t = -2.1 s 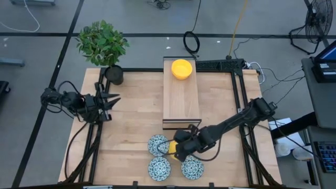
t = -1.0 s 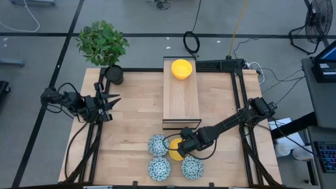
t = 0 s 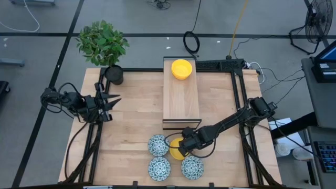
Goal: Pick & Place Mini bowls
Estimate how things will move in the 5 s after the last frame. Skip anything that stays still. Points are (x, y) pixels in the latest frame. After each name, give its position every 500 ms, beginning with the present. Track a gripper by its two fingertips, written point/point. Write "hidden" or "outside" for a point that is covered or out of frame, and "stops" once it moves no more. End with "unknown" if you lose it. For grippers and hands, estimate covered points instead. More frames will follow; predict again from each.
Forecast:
yellow bowl: (179, 149) (180, 149) (181, 150) (181, 150) (180, 147) (180, 148) (175, 149) (169, 142) (163, 131) (158, 119) (155, 89)
robot's right gripper: (187, 146)/(190, 144) (187, 146)/(190, 143) (188, 145)/(189, 144) (187, 143)/(187, 143) (185, 138)/(185, 138) (186, 137)/(186, 137) (178, 140)/(178, 140) (172, 134)/(172, 134) (168, 124)/(168, 124) (162, 111)/(162, 111) (158, 79)/(158, 79)

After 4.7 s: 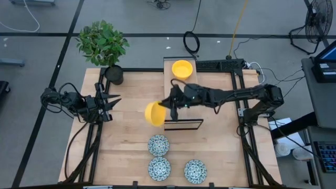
yellow bowl: (155, 114) (155, 72) (174, 54) (178, 61) (181, 64) (181, 65) (182, 66) stops
robot's right gripper: (159, 102)/(159, 102) (162, 63)/(162, 63) (183, 49)/(183, 49) (187, 57)/(187, 57) (189, 60)/(189, 60) (190, 60)/(190, 60) (189, 61)/(191, 60) (186, 55)/(189, 54) (175, 52)/(175, 52) (177, 57)/(177, 57) (175, 59)/(175, 59)

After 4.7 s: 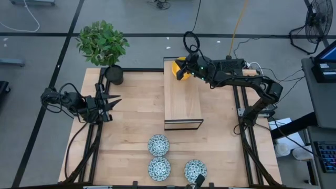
robot's left gripper: (121, 96)/(122, 99) (121, 96)/(122, 99) (121, 96)/(122, 99) (121, 96)/(122, 99) (121, 96)/(122, 99) (121, 95)/(122, 98) (122, 94)/(123, 97) (127, 98)/(128, 101) (136, 103)/(136, 106) (140, 106)/(141, 109) (140, 106)/(141, 109)
robot's right gripper: (175, 59)/(175, 59) (175, 55)/(175, 55) (179, 59)/(179, 59) (174, 57)/(174, 57) (165, 97)/(165, 97) (182, 164)/(179, 157) (190, 160)/(191, 150) (202, 162)/(206, 157) (205, 165)/(208, 160) (204, 168)/(206, 163) (202, 168)/(205, 164)

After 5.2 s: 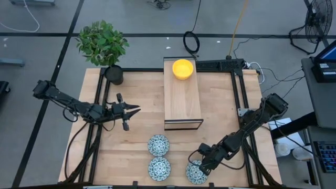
blue patterned bowl: (197, 172) (190, 176) (182, 165) (173, 129) (164, 93) (164, 90) (163, 87) (160, 87) (157, 90) (165, 93) (172, 97)
robot's left gripper: (140, 106)/(141, 109) (140, 106)/(141, 109) (142, 118)/(142, 121) (147, 110)/(149, 118) (143, 98)/(149, 111) (154, 88)/(160, 101) (151, 79)/(159, 90) (152, 81)/(154, 83) (149, 83)/(149, 83) (158, 88)/(158, 88) (171, 85)/(171, 85)
robot's right gripper: (202, 167)/(204, 165) (198, 162)/(198, 162) (180, 165)/(180, 165) (165, 131)/(165, 131) (173, 87)/(173, 87) (172, 80)/(172, 80) (171, 82)/(171, 82) (169, 86)/(170, 85) (169, 103)/(171, 99) (186, 111)/(187, 108) (199, 111)/(200, 108)

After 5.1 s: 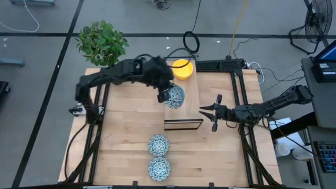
blue patterned bowl: (174, 97) (177, 100) (180, 102) (179, 103) (178, 103) (181, 102) stops
robot's left gripper: (173, 85)/(173, 86) (180, 95)/(180, 95) (180, 93)/(180, 94) (176, 96)/(177, 96) (176, 96)/(176, 97) (176, 95)/(177, 98) (176, 93)/(177, 99) (175, 89)/(177, 97) (173, 86)/(176, 94) (172, 77)/(174, 85) (159, 71)/(160, 81)
robot's right gripper: (199, 111)/(200, 108) (206, 125)/(206, 122) (208, 124)/(207, 121) (208, 124)/(207, 121) (208, 124)/(207, 121) (208, 124)/(207, 121) (208, 124)/(207, 121) (208, 124)/(207, 121) (208, 124)/(207, 121) (208, 125)/(207, 122) (213, 123)/(213, 120)

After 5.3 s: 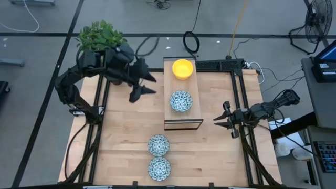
blue patterned bowl: (158, 145) (158, 145) (158, 145) (158, 145) (158, 145) (158, 145) (158, 145) (156, 144) (149, 140) (143, 137) (143, 137)
robot's left gripper: (157, 81)/(156, 92) (157, 106)/(155, 118) (150, 132)/(148, 143) (146, 137)/(146, 147) (148, 133)/(149, 142) (152, 134)/(153, 142) (151, 134)/(153, 142) (148, 132)/(151, 140) (138, 130)/(141, 137) (134, 125)/(137, 133) (141, 121)/(143, 130)
robot's right gripper: (215, 123)/(214, 120) (222, 131)/(220, 128) (223, 131)/(221, 129) (221, 128)/(219, 125) (220, 125)/(218, 122) stops

